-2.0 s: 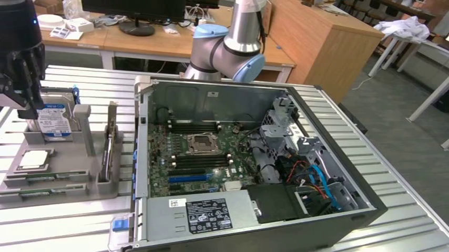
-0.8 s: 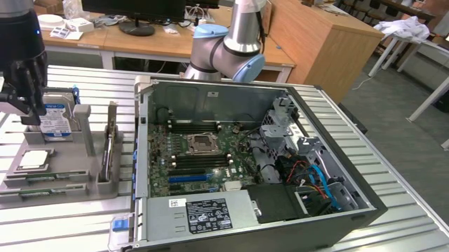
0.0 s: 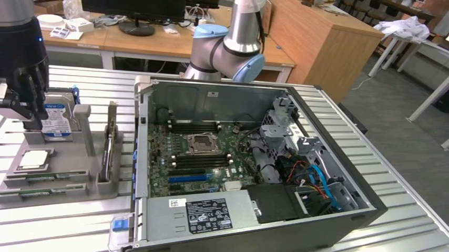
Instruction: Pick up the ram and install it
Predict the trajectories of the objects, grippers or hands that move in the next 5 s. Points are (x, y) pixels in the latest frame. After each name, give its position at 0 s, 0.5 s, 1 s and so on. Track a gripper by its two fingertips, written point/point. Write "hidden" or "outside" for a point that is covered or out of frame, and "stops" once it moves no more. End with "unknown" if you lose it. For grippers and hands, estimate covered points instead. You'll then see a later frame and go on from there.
black robot gripper: (32, 128)/(40, 118) (33, 130)/(41, 120) (34, 132)/(41, 122) (35, 134)/(42, 124) (35, 136)/(43, 126) (36, 137)/(43, 128) (37, 139)/(44, 129) (38, 141)/(45, 131) (39, 143)/(45, 133) (40, 145)/(46, 135) (41, 147)/(47, 137)

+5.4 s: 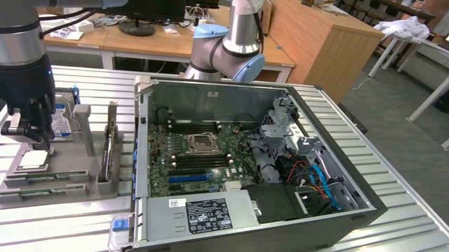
black robot gripper: (41, 148)/(48, 139) (42, 150)/(48, 141) (43, 152)/(49, 143) (44, 154)/(50, 145) (45, 156)/(50, 147) (45, 158)/(51, 148) (46, 160)/(51, 150) (46, 160)/(51, 150) (47, 162)/(52, 152) stops

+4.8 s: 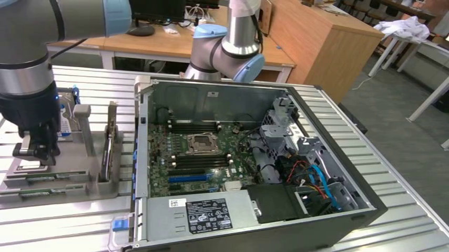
black robot gripper: (48, 165)/(53, 155) (47, 167)/(52, 156) (46, 169)/(51, 159) (45, 171)/(50, 161) (44, 173)/(49, 162) (43, 175)/(49, 164) (42, 176)/(48, 166) stops

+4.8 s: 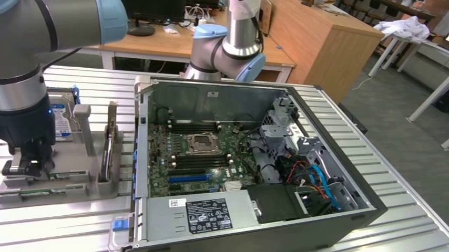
black robot gripper: (41, 178)/(47, 168) (42, 181)/(48, 170) (43, 183)/(48, 172) (43, 185)/(49, 174) (44, 187)/(49, 176) (44, 188)/(50, 178) (45, 190)/(50, 179) (45, 191)/(51, 181) stops

